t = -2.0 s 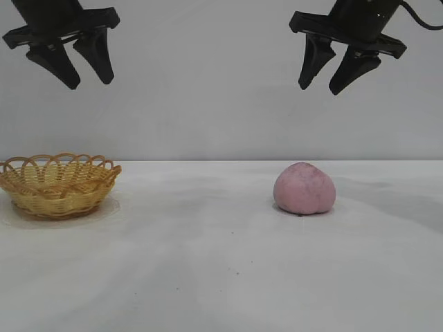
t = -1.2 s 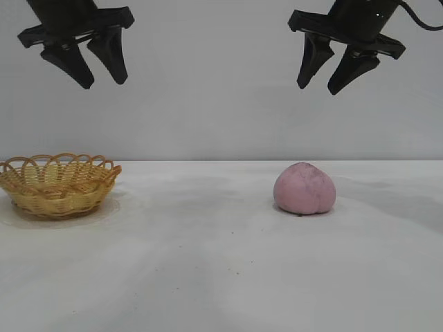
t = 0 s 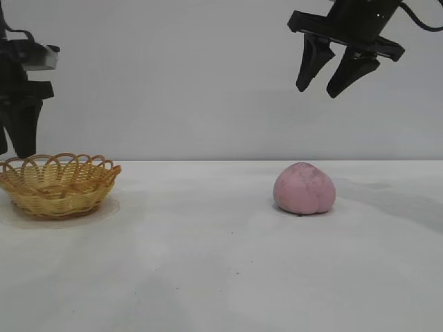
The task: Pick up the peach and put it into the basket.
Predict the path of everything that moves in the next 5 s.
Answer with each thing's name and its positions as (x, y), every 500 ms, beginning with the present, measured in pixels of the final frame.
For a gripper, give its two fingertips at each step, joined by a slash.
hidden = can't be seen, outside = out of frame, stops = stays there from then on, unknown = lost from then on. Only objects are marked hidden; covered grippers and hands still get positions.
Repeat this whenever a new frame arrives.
yellow wicker basket: (58, 187) (73, 183) (119, 170) (148, 177) (166, 183) (164, 188) stops
left gripper: (2, 154)/(26, 158) (22, 172)/(33, 173) (46, 172)/(58, 164) (73, 177)/(86, 166) (73, 172)/(95, 159) (14, 149)/(63, 136) outside outside outside outside outside
right gripper: (300, 91)/(332, 98) (301, 91)/(332, 98) (300, 91)/(331, 98) (299, 91)/(331, 98) (298, 91)/(330, 98) (298, 91)/(330, 98) (298, 92)/(330, 99) (295, 90)/(326, 98) (293, 92)/(324, 102) (293, 98)/(325, 108) (296, 137)/(327, 146)

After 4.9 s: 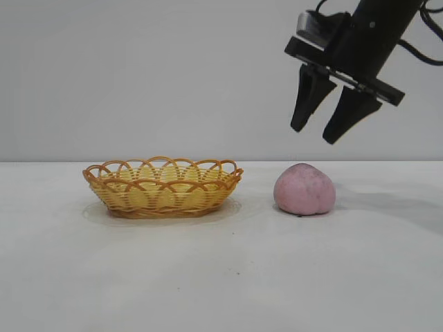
pink peach: (305, 190) (304, 183) (254, 136) (175, 132) (165, 169) (165, 180) stops
right gripper: (296, 131)/(329, 143) (298, 154)/(320, 155) (253, 124)/(268, 119) (177, 122)/(192, 117) (190, 100)/(219, 106) (207, 69)/(246, 83) outside outside outside outside outside

